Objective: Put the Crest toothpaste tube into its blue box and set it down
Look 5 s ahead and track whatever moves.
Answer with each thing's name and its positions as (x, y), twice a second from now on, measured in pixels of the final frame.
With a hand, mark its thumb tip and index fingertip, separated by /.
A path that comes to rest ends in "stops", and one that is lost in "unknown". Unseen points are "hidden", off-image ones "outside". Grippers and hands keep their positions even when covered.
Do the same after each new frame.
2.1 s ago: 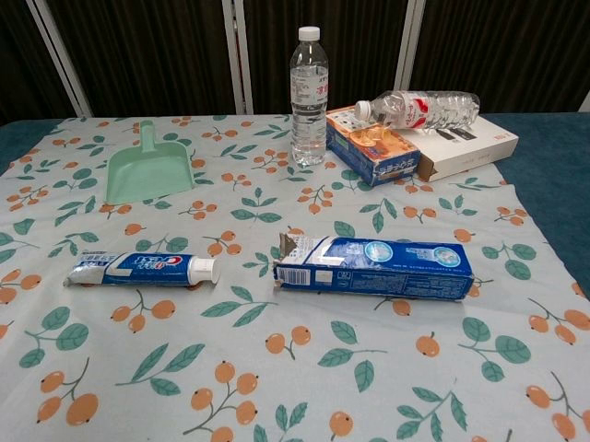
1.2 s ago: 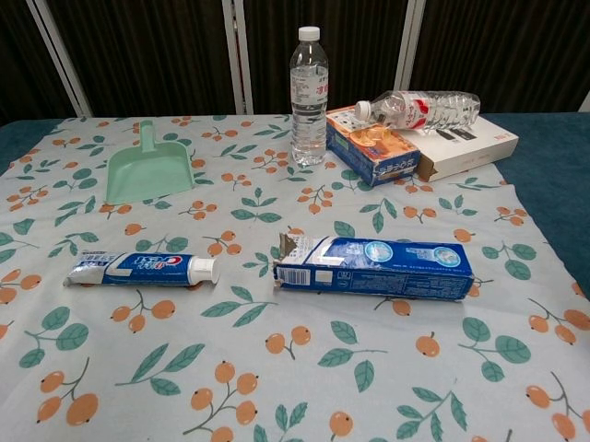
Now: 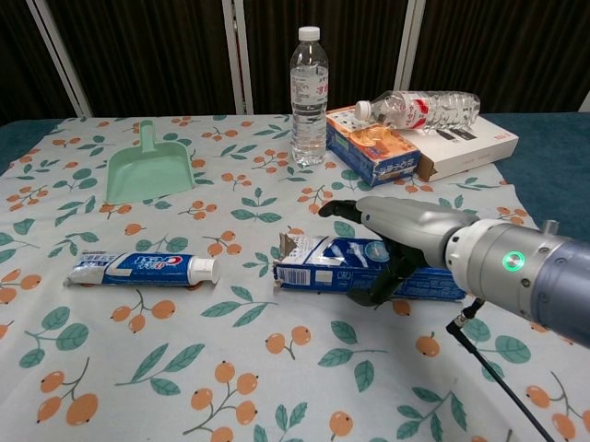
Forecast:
blue toothpaste box: (373, 268) (373, 272) (378, 267) (399, 233) (427, 208) (448, 196) (451, 190) (442, 173) (431, 160) (438, 152) (443, 151)
Crest toothpaste tube: (143, 269) (143, 269) (143, 269) (143, 269) (143, 269) (145, 267) (153, 236) (171, 124) (211, 70) (239, 48) (247, 39)
left robot hand: outside outside outside outside (42, 264)/(82, 211) (96, 278)/(125, 241) (111, 246)/(126, 220) (125, 123)/(139, 98) (162, 61)/(175, 34) (186, 32)/(198, 4) (191, 15)/(204, 0)
right robot hand: (350, 295)/(321, 213) (357, 292)/(333, 236) (360, 281)/(345, 232) (377, 248)/(362, 194) (404, 220)/(390, 166) (426, 206)/(412, 152) (428, 200)/(415, 145) (420, 184)/(407, 124) (409, 170)/(399, 108) (414, 162)/(405, 99) (417, 160)/(409, 99)

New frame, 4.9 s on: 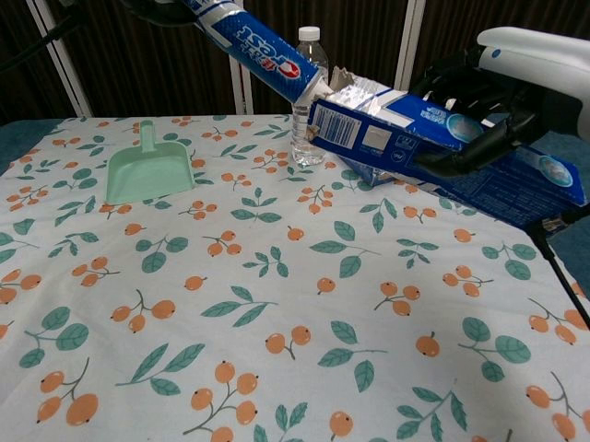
blue toothpaste box: (442, 151) (443, 151) (445, 150) (450, 142) (454, 127) (475, 60) (544, 18) (558, 18) hidden hidden (586, 51)
Crest toothpaste tube: (248, 42) (241, 24) (249, 34) (257, 34) (269, 40) (348, 18) hidden hidden hidden hidden hidden
left robot hand: (195, 18)/(206, 0) (178, 3)/(195, 0) (183, 11)/(202, 0) (196, 16)/(211, 1) (226, 32)/(232, 2) (303, 24)/(307, 0) outside outside outside outside outside
right robot hand: (417, 160)/(408, 99) (419, 160)/(409, 99) (420, 158)/(412, 97) (424, 148)/(418, 87) (427, 131)/(425, 71) (458, 58)/(463, 0) outside outside outside outside outside

